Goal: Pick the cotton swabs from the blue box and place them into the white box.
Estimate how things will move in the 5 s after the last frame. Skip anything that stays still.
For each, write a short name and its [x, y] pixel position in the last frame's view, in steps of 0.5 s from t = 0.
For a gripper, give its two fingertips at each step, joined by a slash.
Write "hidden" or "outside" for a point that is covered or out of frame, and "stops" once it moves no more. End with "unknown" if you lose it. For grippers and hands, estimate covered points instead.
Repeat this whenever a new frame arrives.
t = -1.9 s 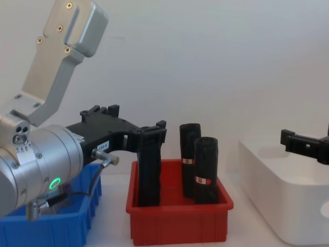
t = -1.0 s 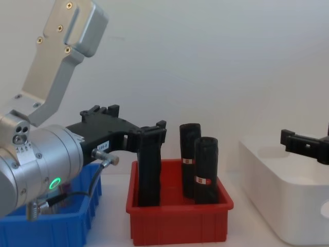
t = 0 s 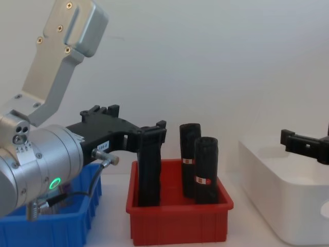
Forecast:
cotton swab jar with light blue lid: [45, 205] [45, 205] [45, 205] [45, 205] [45, 205] [45, 205] [46, 205] [46, 205] [53, 195] [70, 170] [86, 146]
left gripper: [115, 112]/[162, 130] [102, 116]/[148, 132] [69, 132]/[113, 144] [43, 151]/[85, 160] [25, 168]/[66, 174] [24, 175]/[63, 181] [30, 178]/[62, 183] [36, 181]/[62, 184] [48, 172]/[69, 174] [66, 145]/[86, 148] [85, 119]/[104, 122]

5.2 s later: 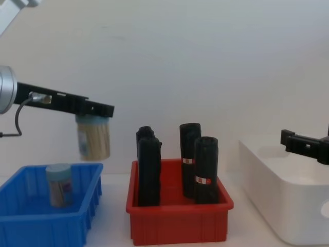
cotton swab jar with light blue lid: [93, 136] [112, 129] [121, 126] [125, 125] [126, 125] [126, 125] [126, 125] [126, 125] [125, 124] [121, 124] [123, 123]
left gripper: [93, 109]/[111, 111] [112, 101]/[130, 103] [121, 98]/[140, 100] [125, 96]/[143, 98] [126, 96]/[144, 98] [126, 96]/[144, 98] [126, 96]/[144, 98] [126, 96]/[144, 98] [124, 95]/[145, 98] [117, 92]/[147, 98] [112, 91]/[149, 99]
right gripper: [284, 137]/[328, 130] [284, 137]/[328, 130] [268, 135]/[313, 126] [241, 131]/[285, 120] [182, 134]/[224, 120] [145, 137]/[187, 123] [131, 139]/[172, 125] [117, 140]/[157, 128] [106, 142]/[143, 130] [103, 142]/[134, 133] [105, 142]/[132, 133]

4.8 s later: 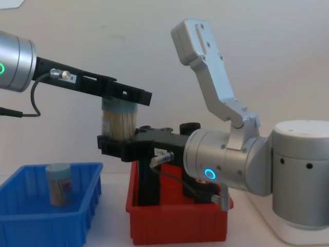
cotton swab jar with light blue lid: [119, 123] [128, 123] [167, 104] [239, 86] [292, 103] [308, 121] [304, 157] [303, 196] [309, 202] [315, 208] [315, 208]
left gripper: [112, 91]/[149, 99] [112, 91]/[149, 99] [112, 91]/[149, 99] [112, 91]/[149, 99] [112, 91]/[149, 99] [112, 91]/[149, 99] [112, 91]/[149, 99] [112, 91]/[149, 99] [112, 91]/[149, 99] [112, 91]/[149, 99] [112, 98]/[151, 107]
right gripper: [101, 143]/[129, 134] [111, 140]/[138, 132] [150, 124]/[176, 117] [219, 107]/[247, 101] [272, 121]/[299, 116] [289, 138]/[316, 134] [284, 152]/[313, 148] [281, 157]/[315, 153] [285, 143]/[322, 138] [289, 129]/[328, 123] [291, 130]/[328, 125]

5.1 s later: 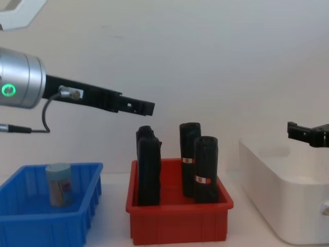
left gripper: [112, 99]/[151, 109] [113, 104]/[155, 116] [114, 108]/[160, 124] [115, 112]/[163, 130] stops
right gripper: [291, 130]/[328, 125] [288, 133]/[328, 127] [286, 136]/[328, 128] [284, 138]/[328, 130] [283, 137]/[328, 129] [273, 143]/[319, 133] [243, 151]/[283, 139] [210, 156]/[248, 142] [196, 160]/[229, 145] [185, 164]/[217, 150] [180, 168]/[208, 156]

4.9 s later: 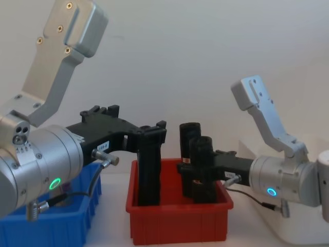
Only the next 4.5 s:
cotton swab jar with light blue lid: hidden hidden [315, 208] [315, 208] [315, 208] [315, 208] [315, 208] [318, 208] [323, 208] [324, 208]
black bag roll with red label: [204, 176] [199, 173] [210, 140] [240, 99] [284, 94] [315, 96] [315, 115] [305, 158] [297, 183] [297, 183]
right gripper: [180, 169]/[209, 156] [182, 164]/[205, 156] [195, 126]/[216, 121] [226, 82]/[249, 79] [270, 75]/[293, 73] [301, 77]/[324, 75] [301, 97]/[325, 94] [290, 112]/[320, 108] [280, 116]/[319, 111] [280, 115]/[320, 110]

